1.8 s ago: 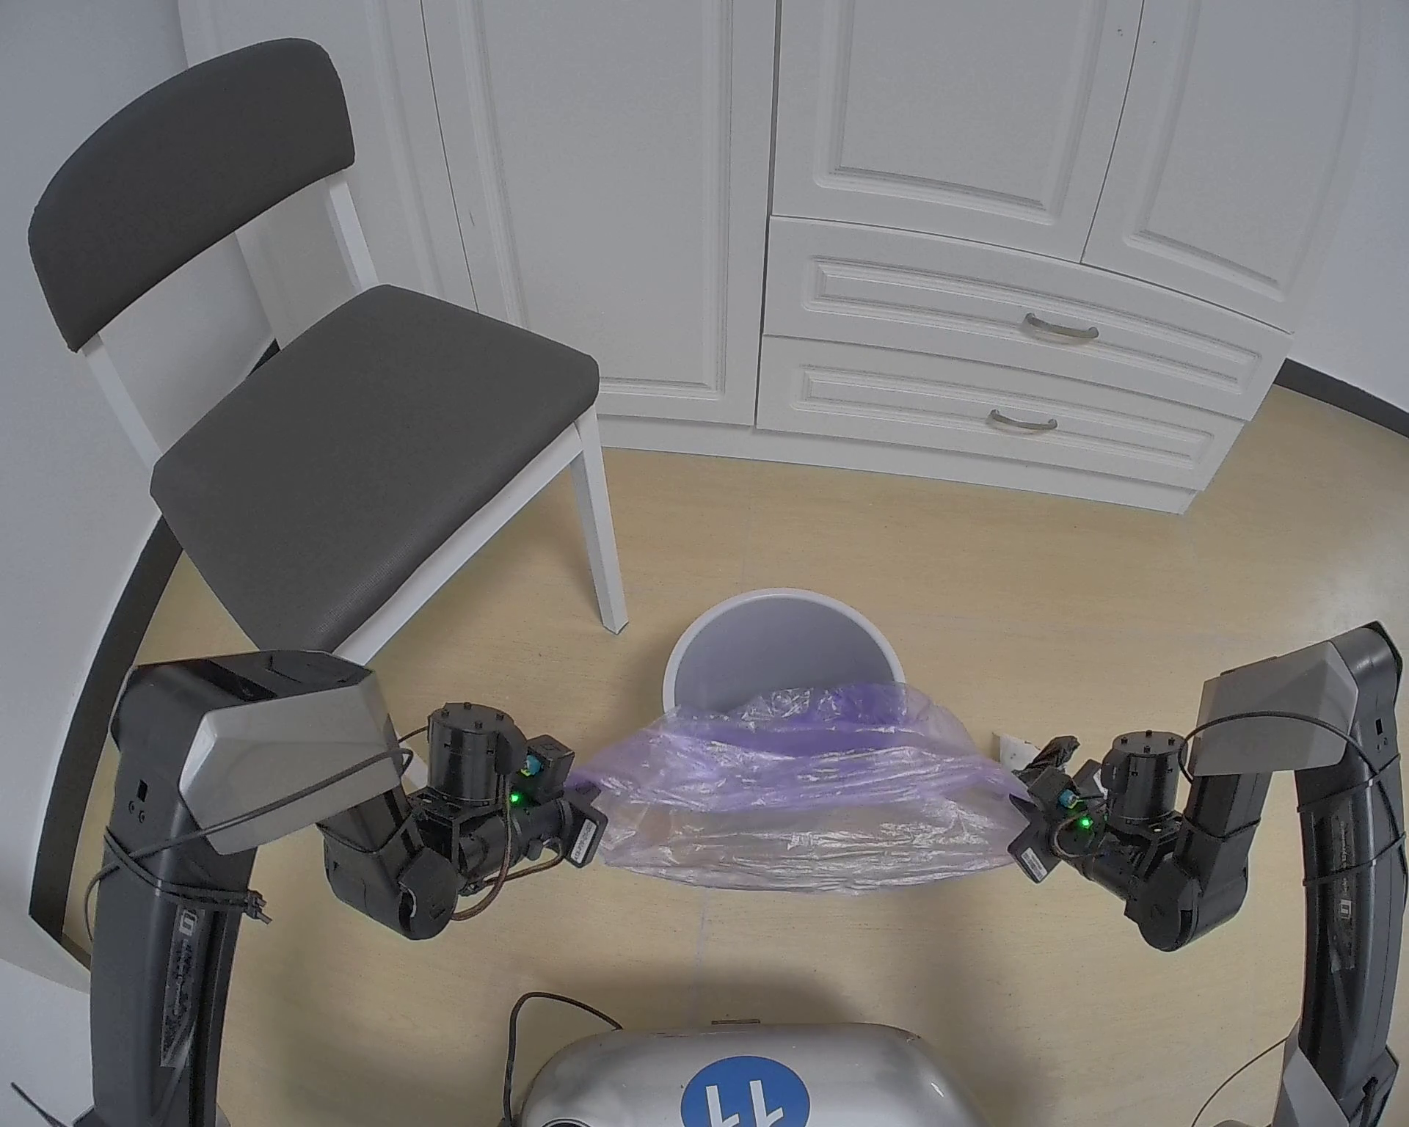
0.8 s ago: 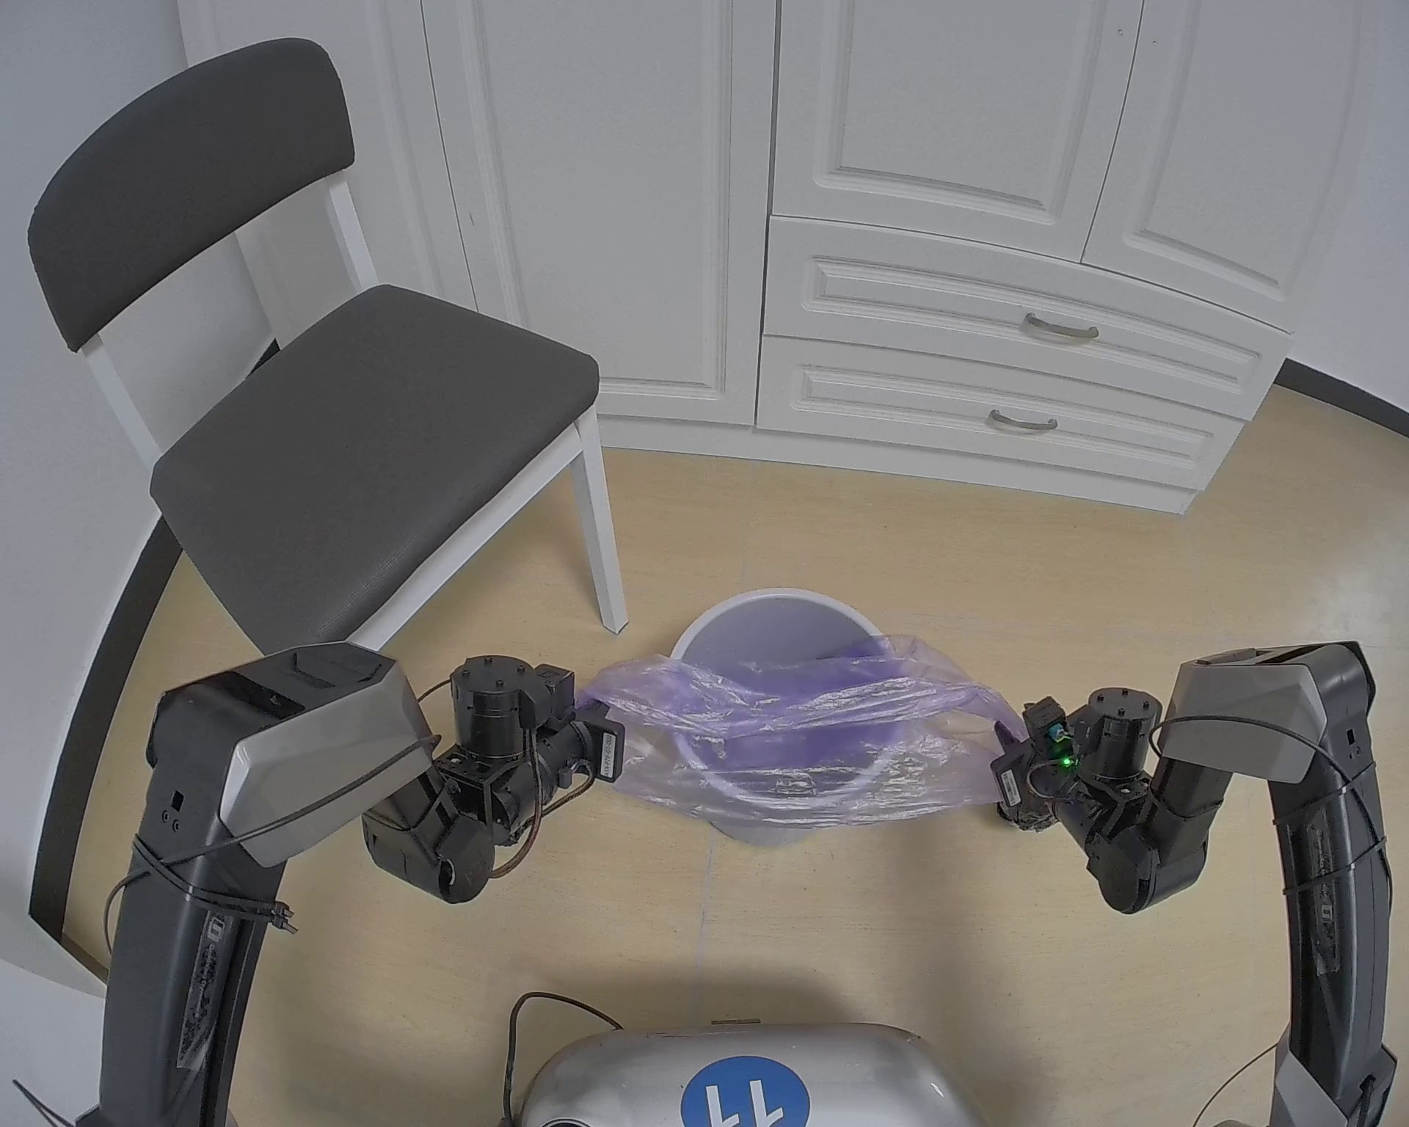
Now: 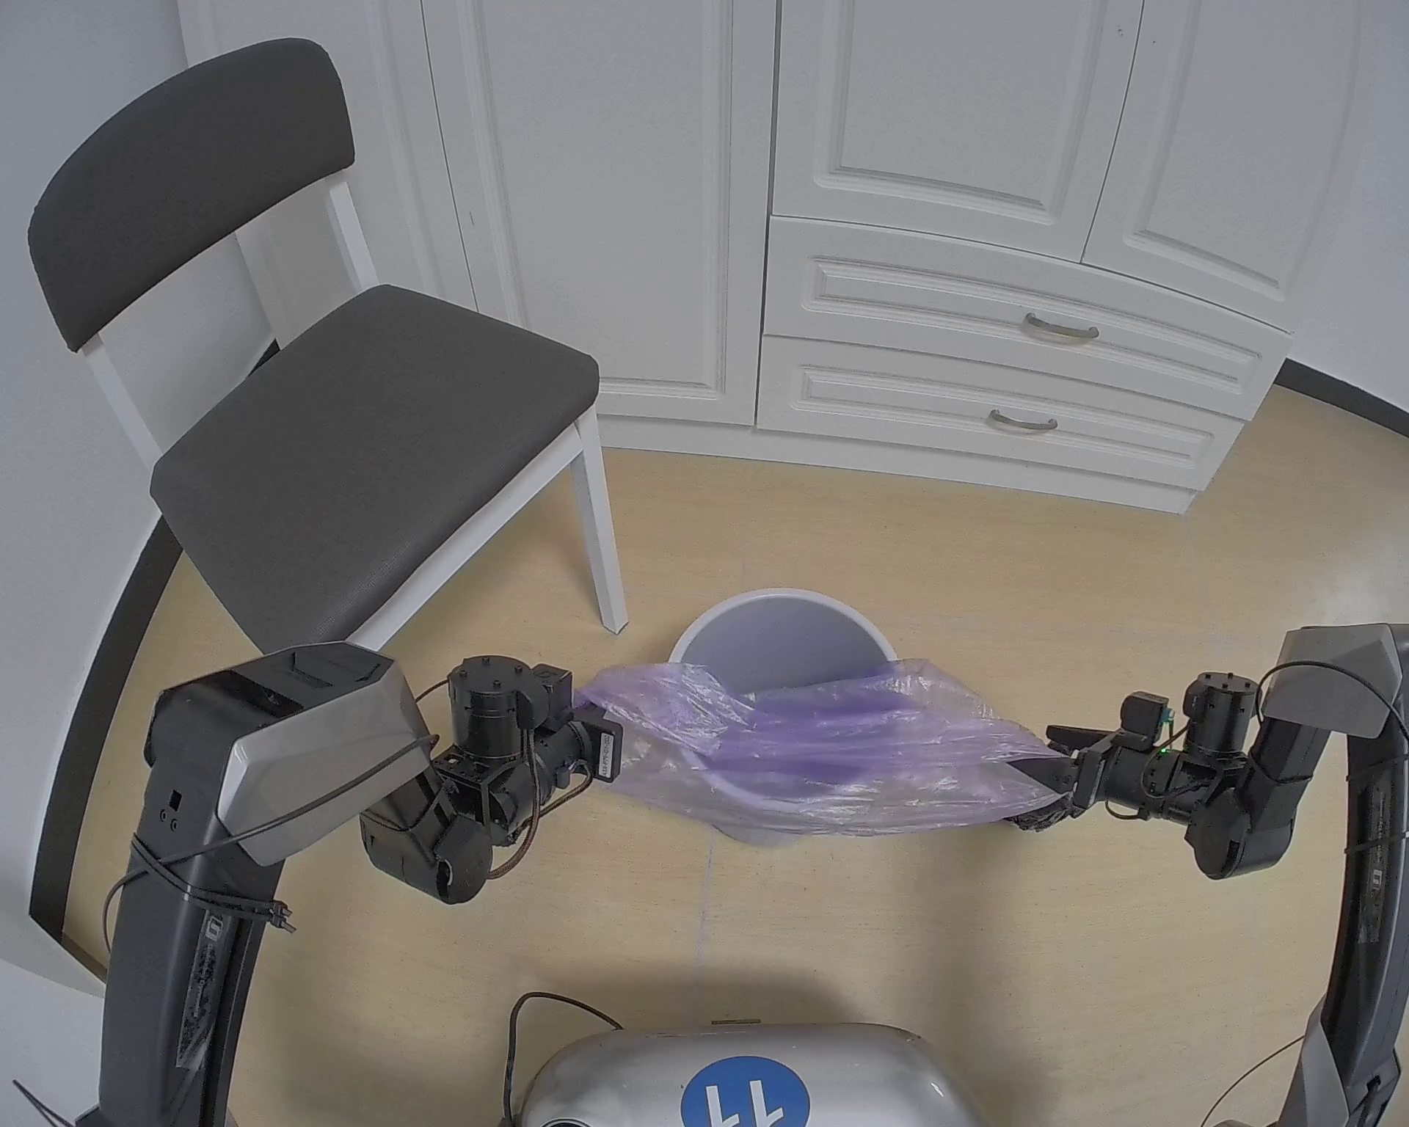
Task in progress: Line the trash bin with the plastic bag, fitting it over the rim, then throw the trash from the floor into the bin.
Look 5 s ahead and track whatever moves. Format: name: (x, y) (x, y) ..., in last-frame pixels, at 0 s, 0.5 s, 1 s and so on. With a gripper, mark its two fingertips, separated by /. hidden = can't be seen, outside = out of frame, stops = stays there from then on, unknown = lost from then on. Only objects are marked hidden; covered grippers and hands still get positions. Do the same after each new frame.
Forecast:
purple plastic bag: (808, 748) (817, 744) (815, 748) (812, 753) (808, 753) (804, 751) (804, 751) (802, 751) (799, 746) (810, 702) (812, 682)
robot's left gripper: (598, 695)/(604, 696) (587, 705)/(592, 707) (585, 699)/(590, 700) (602, 704)/(607, 706) (594, 692)/(626, 702) (577, 709)/(666, 751) (577, 699)/(666, 744) (575, 694)/(665, 740) (573, 684)/(664, 730) (563, 665)/(656, 709) (561, 654)/(655, 698)
robot's right gripper: (1009, 754)/(1051, 733) (1045, 750)/(1076, 735) (1050, 731)/(1081, 720) (1024, 681)/(1092, 642) (888, 757)/(974, 687) (835, 809)/(918, 736) (799, 782)/(890, 726) (813, 768)/(891, 725) (850, 714)/(855, 711) (815, 551)/(820, 550) (793, 555)/(798, 554)

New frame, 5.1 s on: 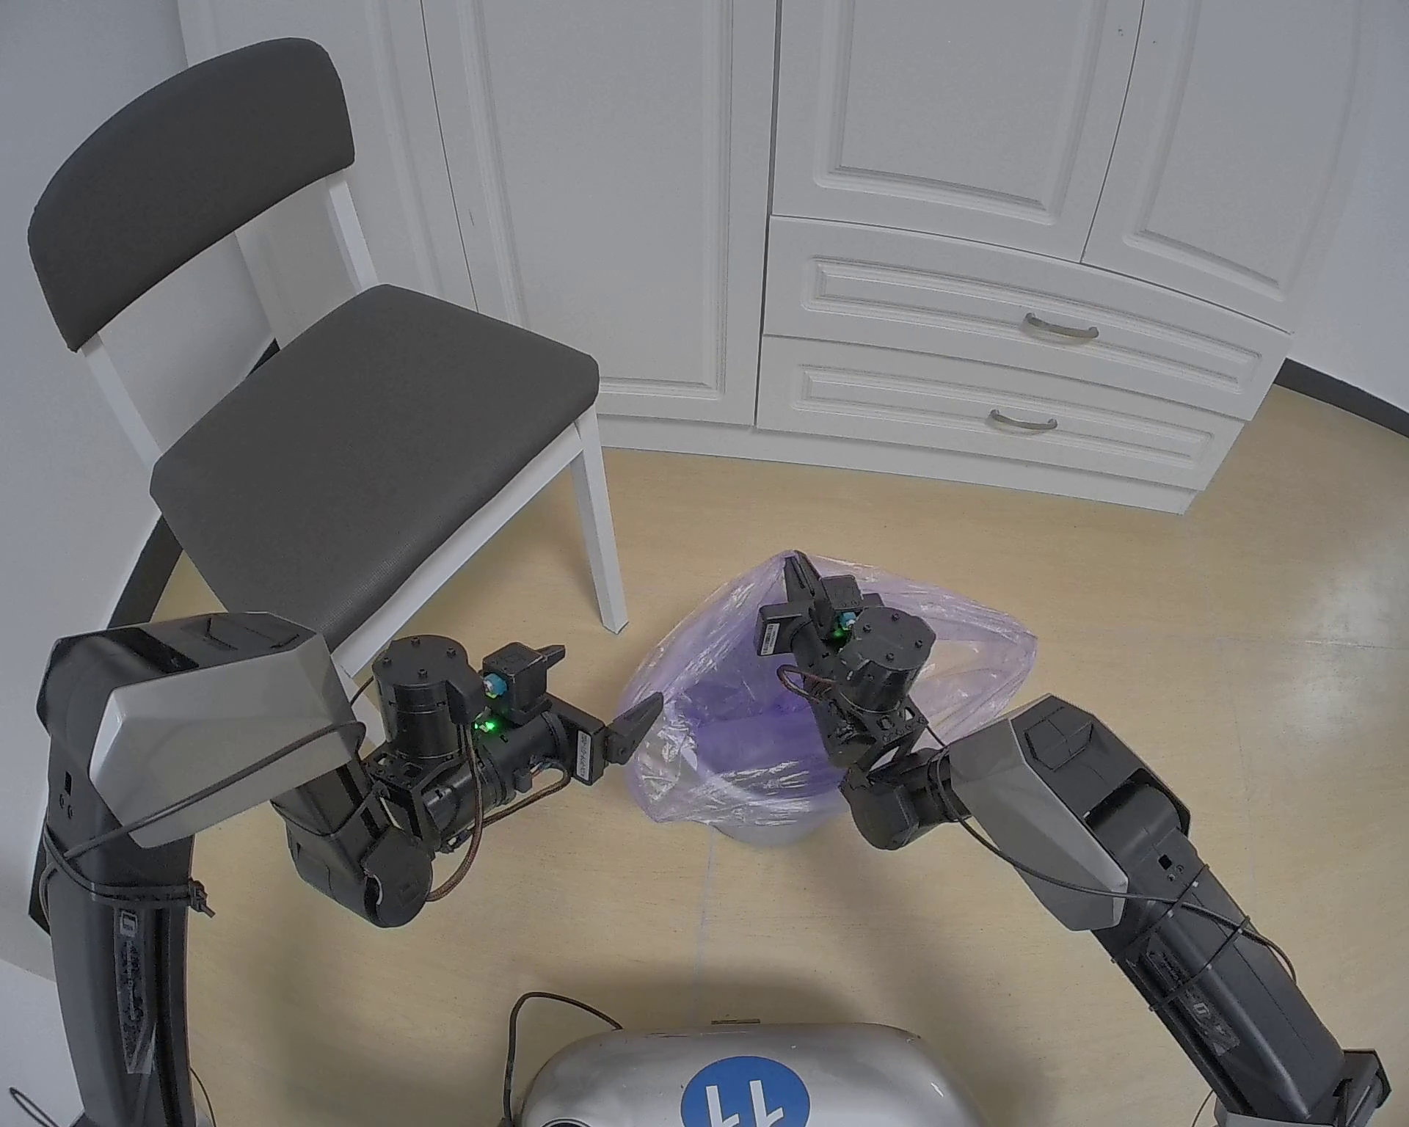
purple plastic bag: (810, 685) (810, 669) (797, 658) (796, 674) (795, 690) (794, 699) (793, 698) (793, 685) (791, 665) (787, 664) (784, 677)
robot's left gripper: (561, 652)/(655, 696) (560, 646)/(656, 692) (564, 650)/(659, 698) (571, 655)/(668, 706) (588, 669)/(685, 722) (607, 685)/(711, 724) (585, 655)/(686, 674) (566, 617)/(666, 625) (531, 584)/(631, 584) (519, 574)/(618, 570) (525, 597)/(622, 596)
robot's right gripper: (792, 557)/(796, 557) (780, 508)/(785, 507) (711, 490)/(816, 464) (740, 623)/(832, 574) (853, 710)/(943, 657) (920, 666)/(1007, 629) (906, 687)/(992, 652) (885, 618)/(972, 605) (864, 548)/(949, 552) (853, 520)/(935, 532) (845, 558)/(925, 568)

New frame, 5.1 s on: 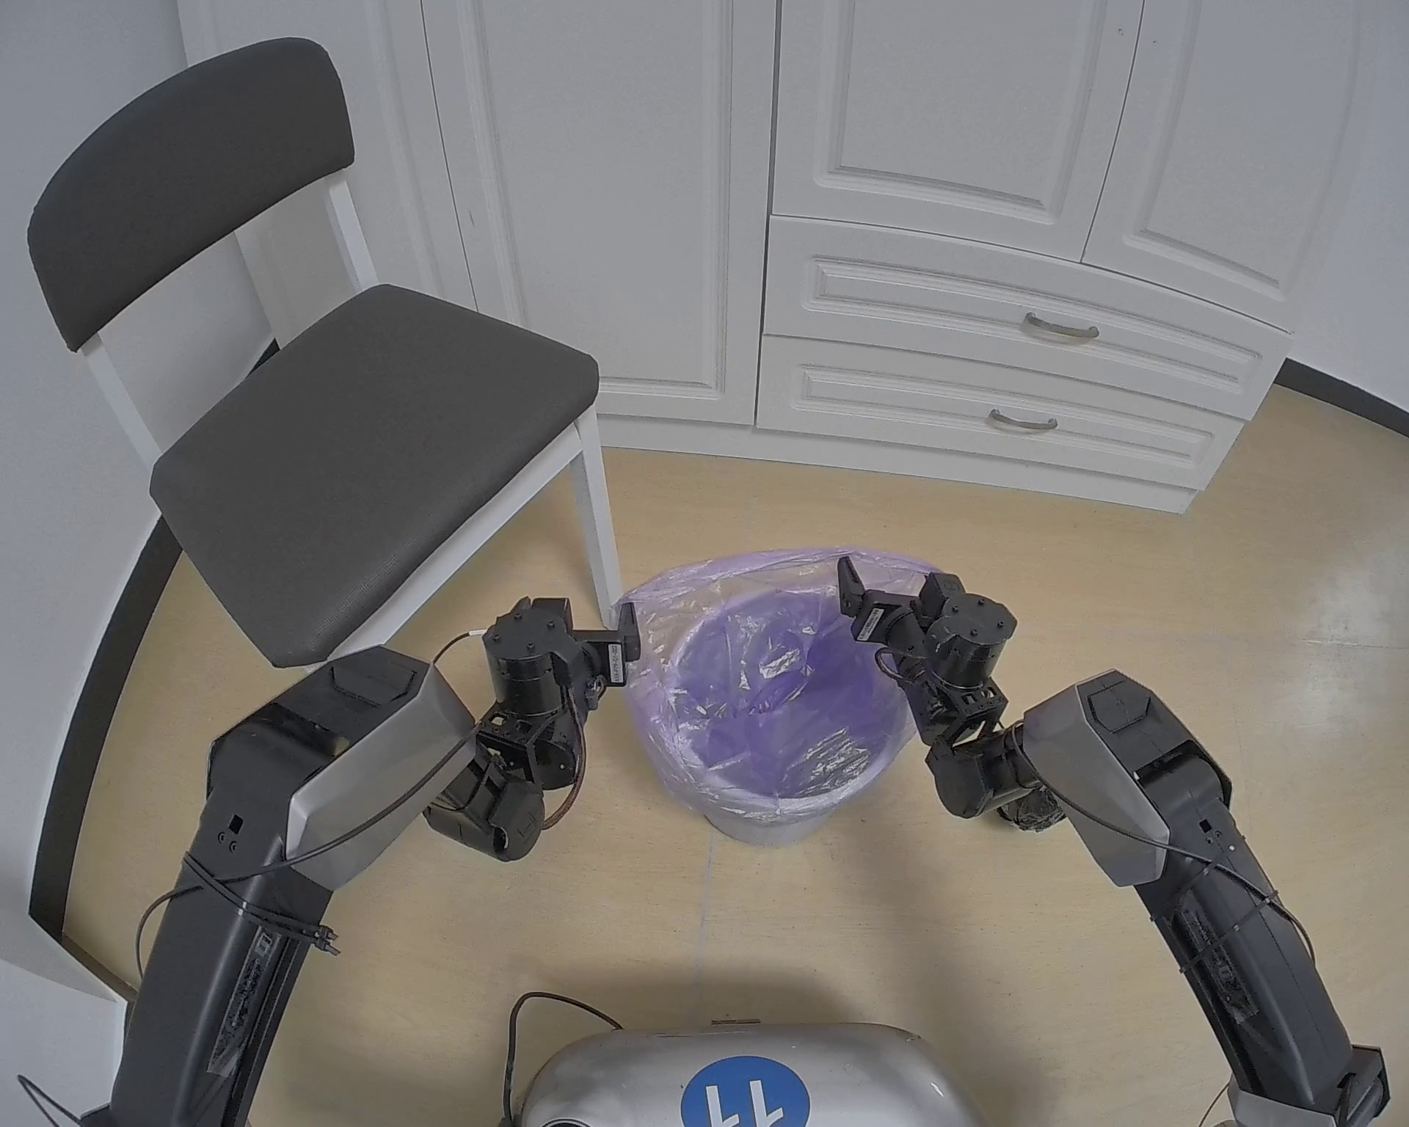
purple plastic bag: (784, 680) (784, 679) (785, 678) (789, 676) (790, 676) (787, 674) (779, 695) (774, 711) stops
robot's left gripper: (527, 604)/(623, 604) (527, 612)/(624, 616) (565, 647)/(664, 668) (608, 588)/(704, 611) (593, 566)/(683, 591) (588, 579)/(676, 596) (568, 619)/(653, 633) (561, 651)/(643, 665) (559, 632)/(644, 642) (537, 673)/(629, 686) (565, 730)/(657, 748)
robot's right gripper: (846, 560)/(926, 570) (848, 564)/(932, 572) (907, 629)/(995, 626) (915, 624)/(999, 622) (907, 632)/(987, 635) (902, 591)/(977, 610) (905, 612)/(977, 632) (901, 653)/(972, 669) (910, 643)/(984, 658) (930, 676)/(1010, 671) (916, 736)/(995, 720)

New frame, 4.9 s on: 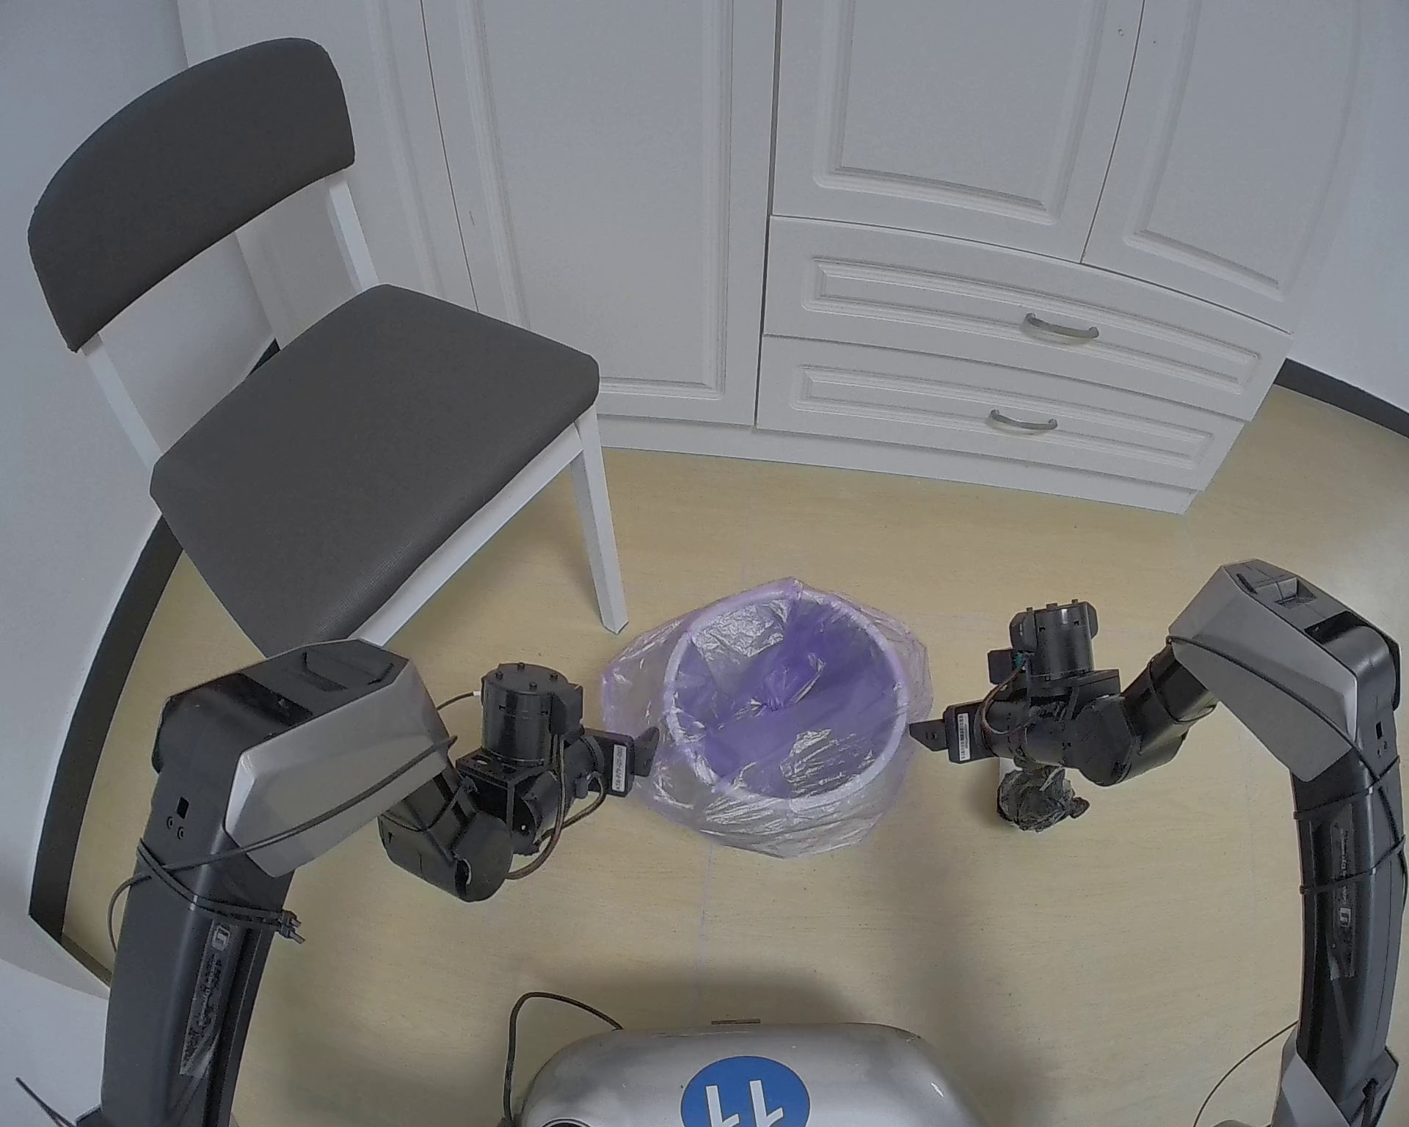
robot's left gripper: (558, 716)/(651, 732) (590, 772)/(682, 796) (630, 795)/(718, 825) (705, 789)/(794, 823) (721, 798)/(811, 832) (720, 805)/(811, 840) (718, 802)/(809, 837) (720, 800)/(811, 834) (717, 803)/(808, 838) (714, 812)/(805, 849) (705, 844)/(797, 888)
robot's right gripper: (918, 729)/(996, 714) (918, 757)/(995, 736) (927, 756)/(1003, 733) (938, 700)/(1019, 670) (839, 722)/(930, 684) (852, 720)/(943, 685) (910, 672)/(1001, 639) (956, 670)/(1042, 637) (939, 698)/(1020, 676) (931, 723)/(1007, 703) (940, 724)/(1017, 705)

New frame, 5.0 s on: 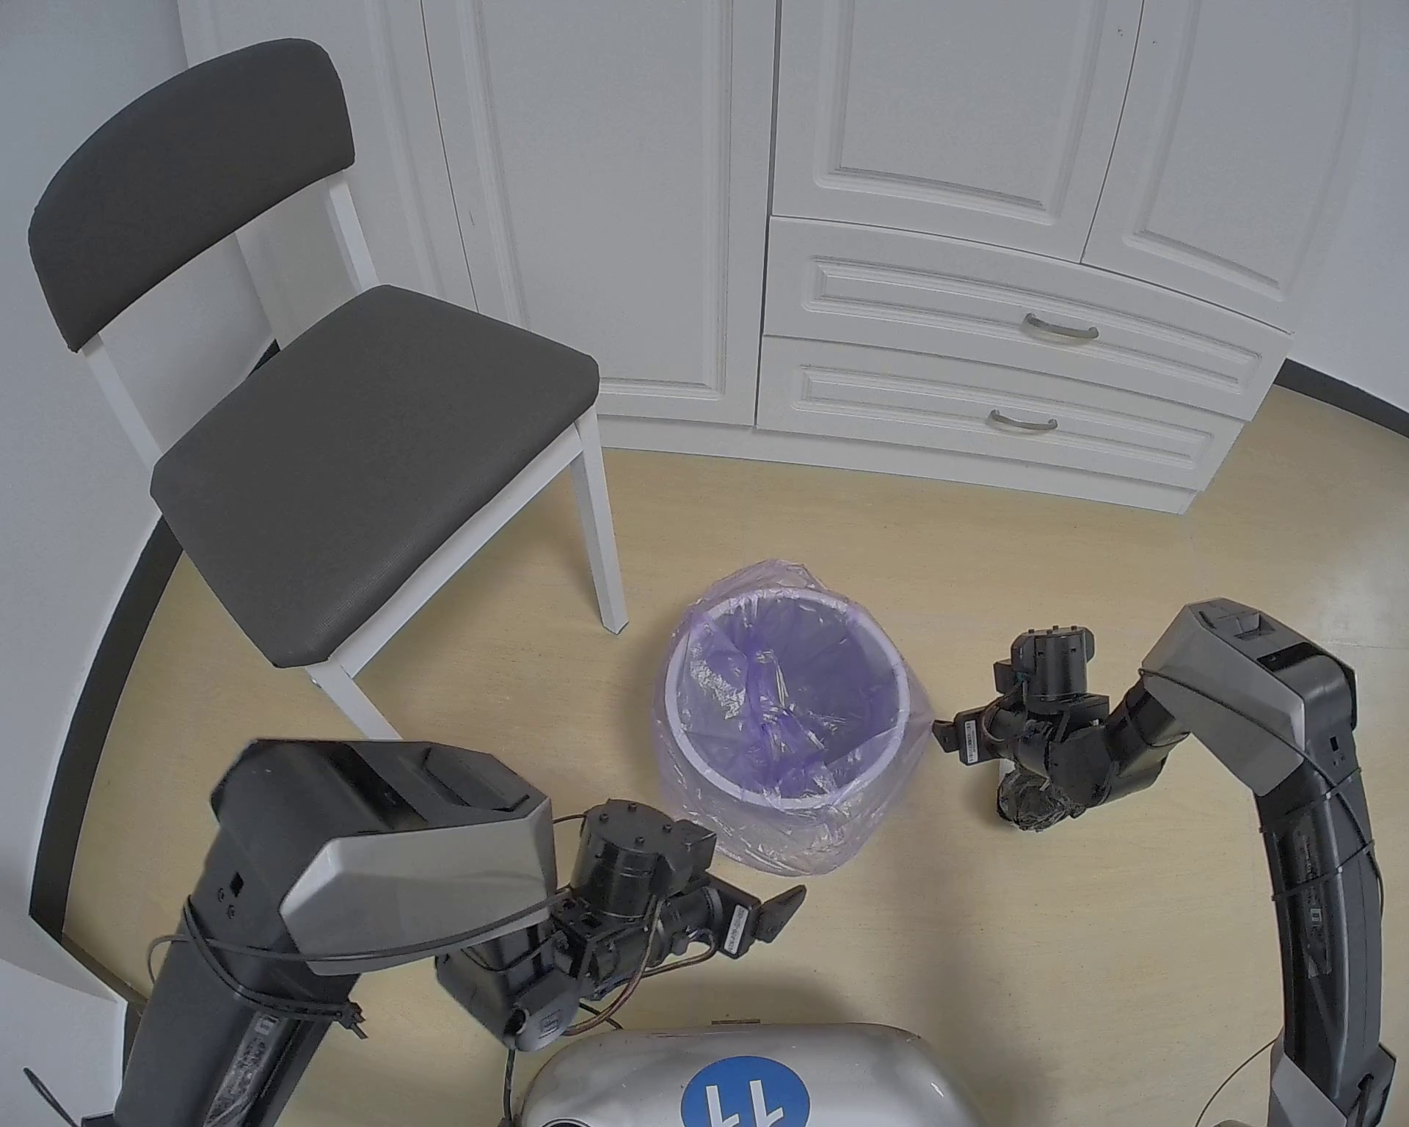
robot's left gripper: (705, 844)/(797, 888) (546, 822)/(642, 861) (544, 752)/(634, 776) (544, 739)/(631, 759) (566, 715)/(650, 733) (587, 729)/(669, 745) (587, 730)/(664, 745) (572, 757)/(646, 774) (544, 748)/(622, 766) (522, 769)/(610, 790) (455, 786)/(562, 806)
robot's right gripper: (940, 724)/(1017, 705) (956, 688)/(1036, 669) (899, 734)/(977, 716) (890, 765)/(968, 752) (904, 748)/(982, 737) (907, 742)/(985, 731) (913, 743)/(991, 731) (917, 746)/(995, 733) (934, 708)/(1015, 692) (991, 703)/(1074, 688) (1060, 710)/(1135, 707)

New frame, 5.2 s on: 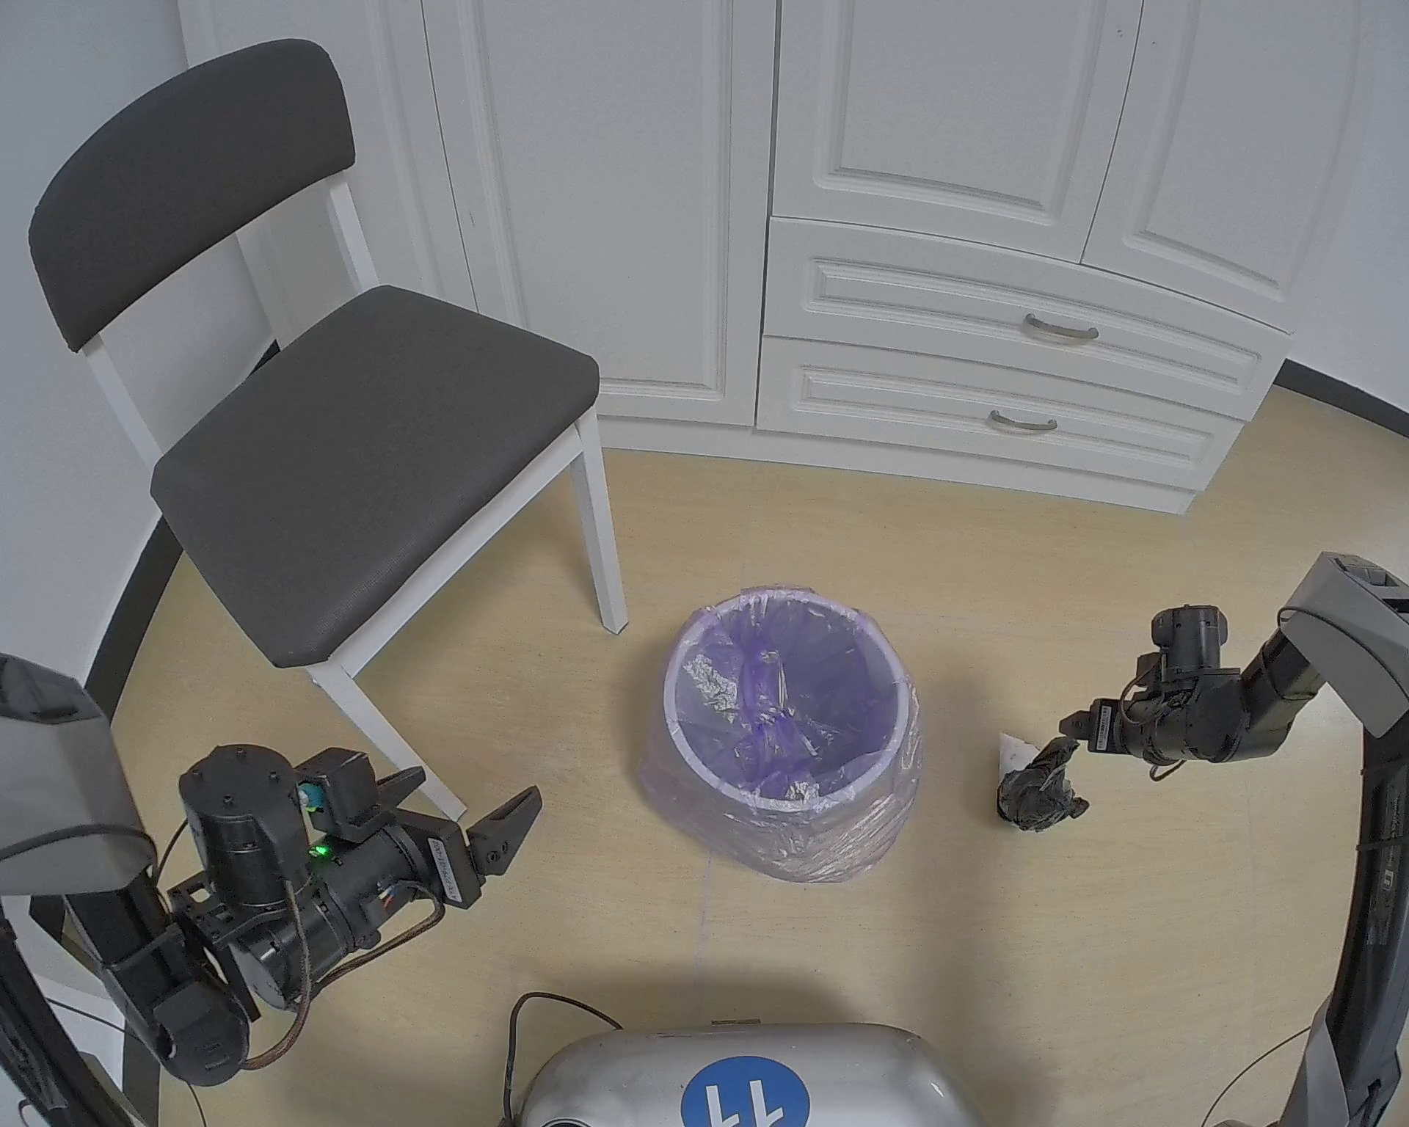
crumpled black and white wrapper: (1037, 786) (1037, 786) (1037, 786) (1035, 784) (1038, 754) (1045, 649) (1030, 561) (952, 528) (856, 525) (796, 548) (735, 572)
robot's left gripper: (422, 775)/(532, 793) (413, 751)/(527, 773) (419, 754)/(534, 777) (420, 758)/(535, 782) (418, 755)/(533, 780) (407, 737)/(526, 768) (382, 691)/(503, 725) (344, 642)/(467, 675) (317, 621)/(438, 650) (308, 620)/(426, 650) (302, 627)/(416, 656)
robot's right gripper: (1067, 728)/(1138, 734) (1023, 735)/(1089, 756) (1010, 756)/(1074, 780) (1010, 769)/(1070, 790) (1052, 759)/(1056, 761) (1104, 666)/(1109, 666) (1115, 577)/(1120, 572) (1004, 536)/(1005, 527) (924, 475)/(923, 466) (823, 393)/(820, 385) (785, 531)/(781, 524)

